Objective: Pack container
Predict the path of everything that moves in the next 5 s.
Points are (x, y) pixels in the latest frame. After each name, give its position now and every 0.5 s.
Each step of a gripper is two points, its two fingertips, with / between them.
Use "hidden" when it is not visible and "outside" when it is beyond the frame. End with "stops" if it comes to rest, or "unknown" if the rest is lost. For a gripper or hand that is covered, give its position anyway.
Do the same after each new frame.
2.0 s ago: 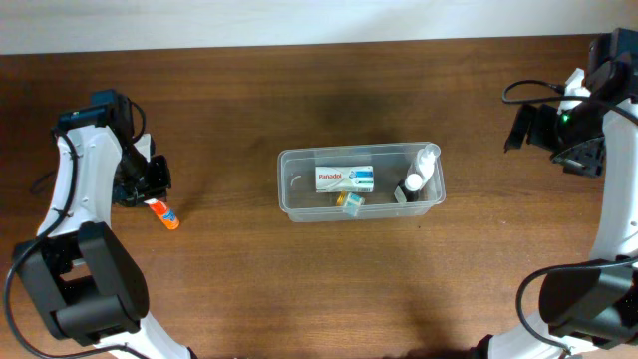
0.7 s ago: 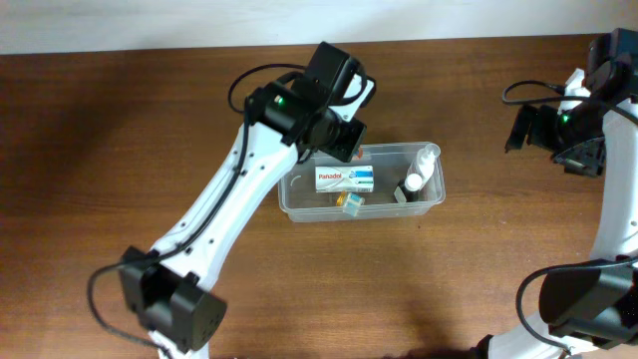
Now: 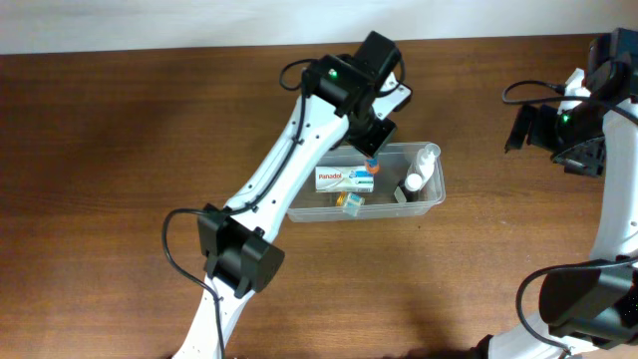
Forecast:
orange tube with white cap: (372, 154) (381, 159) (388, 163) stops
robot's left gripper: (371, 140)/(380, 147) (387, 145)/(397, 152) (386, 150)/(400, 162) (375, 144)/(408, 171) (248, 62)/(303, 76) (159, 58)/(214, 49) (147, 94)/(201, 82) (138, 133)/(196, 121) (139, 241)/(196, 228) (128, 257)/(186, 242) (128, 256)/(186, 242)
robot's right gripper: (508, 146)/(558, 167) (508, 146)/(558, 167) (508, 146)/(558, 166) (508, 146)/(558, 166) (468, 130)/(520, 139) (456, 97)/(509, 102) (485, 118)/(546, 123) (474, 179)/(532, 184) (471, 195)/(528, 201) (470, 210)/(526, 218) (462, 211)/(515, 218)

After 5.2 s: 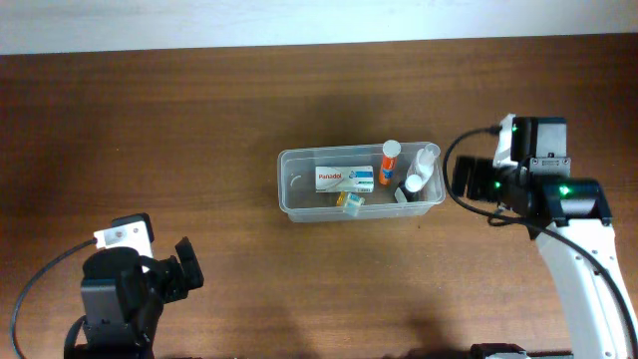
robot's left gripper: (128, 257)/(187, 242) (128, 257)/(187, 242) (128, 257)/(187, 242) (127, 257)/(186, 242) (127, 257)/(186, 242) (127, 257)/(186, 242) (134, 251)/(188, 236) (133, 240)/(184, 223) stops
robot's right gripper: (456, 172)/(507, 179) (467, 174)/(522, 175) (447, 213)/(500, 204) (440, 223)/(491, 212) stops

